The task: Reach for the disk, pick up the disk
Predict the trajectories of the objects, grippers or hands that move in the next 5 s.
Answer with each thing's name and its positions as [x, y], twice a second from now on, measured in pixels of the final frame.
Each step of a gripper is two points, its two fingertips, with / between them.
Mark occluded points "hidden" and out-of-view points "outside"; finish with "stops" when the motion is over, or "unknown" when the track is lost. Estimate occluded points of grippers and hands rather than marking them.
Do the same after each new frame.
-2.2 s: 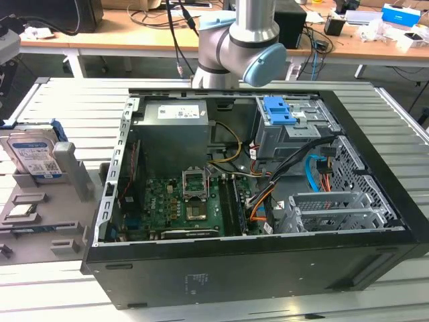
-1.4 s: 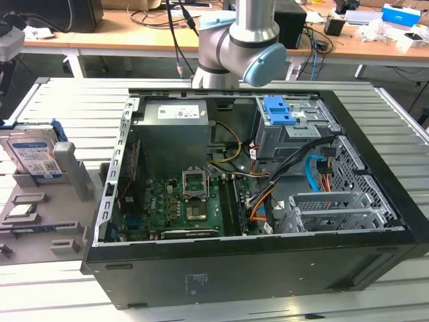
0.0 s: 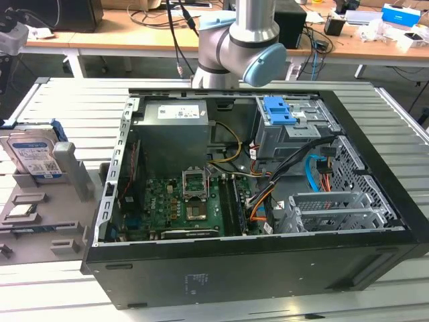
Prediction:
gripper: outside outside outside outside outside outside outside outside outside outside [4, 113]/outside

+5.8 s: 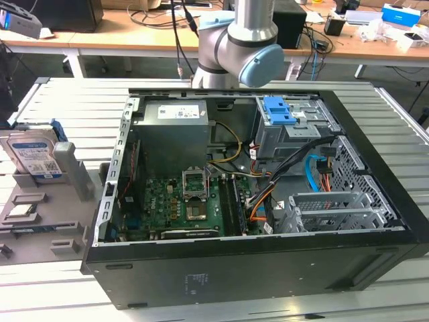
gripper: [11, 114]/[2, 128] [14, 119]/[5, 134] [16, 124]/[8, 139] [18, 130]/[9, 144] [20, 135]/[12, 149] [22, 139]/[15, 153] stops

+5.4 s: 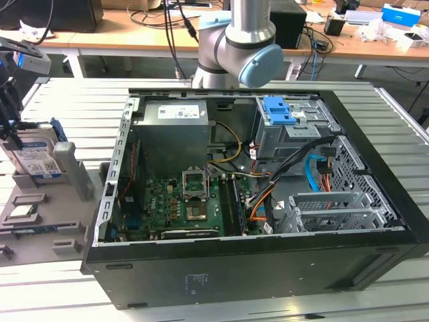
hard disk in blue caddy: [37, 154] [36, 153] [35, 151] [34, 150] [33, 148] [32, 146] [29, 142] [28, 139] [26, 134] [24, 130] [21, 125]
gripper: [21, 140]/[16, 150] [20, 138]/[15, 149] [19, 137]/[14, 147] [18, 135]/[13, 146] [17, 134]/[12, 144] [15, 131]/[10, 141] [13, 127]/[7, 137] [11, 123]/[5, 133] [8, 118]/[1, 128] [4, 113]/outside [2, 109]/outside

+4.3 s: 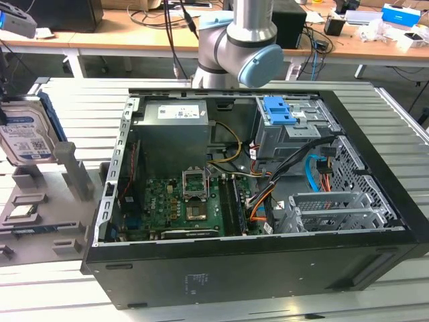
hard disk in blue caddy: [25, 132] [22, 127] [20, 123] [18, 119] [16, 115] [15, 111] [13, 108] [11, 104] [9, 100] [8, 96] [7, 92]
gripper: [6, 115]/outside [3, 111]/outside outside outside outside outside outside outside outside outside outside

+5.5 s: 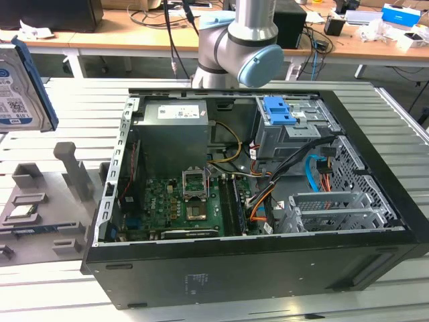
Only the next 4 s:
hard disk in blue caddy: [5, 88] [4, 84] [3, 79] [3, 74] [2, 69] [2, 66] [1, 62] [1, 59] [1, 56]

